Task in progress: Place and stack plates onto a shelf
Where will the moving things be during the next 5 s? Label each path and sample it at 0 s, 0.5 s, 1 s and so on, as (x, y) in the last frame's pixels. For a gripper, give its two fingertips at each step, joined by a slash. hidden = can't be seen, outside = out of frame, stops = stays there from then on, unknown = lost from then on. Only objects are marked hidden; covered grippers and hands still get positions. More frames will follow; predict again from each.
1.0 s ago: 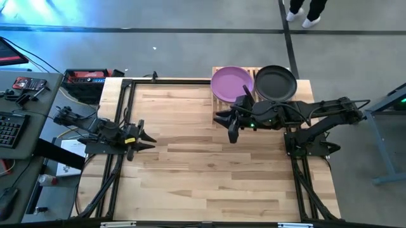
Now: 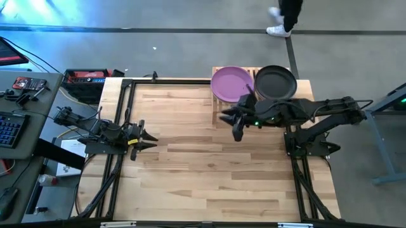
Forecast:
robot's right gripper: (219, 117)/(221, 113) (249, 103)/(250, 99) (266, 109)/(267, 105) (264, 120)/(264, 117) (259, 135)/(258, 132) (256, 139)/(255, 135) stops

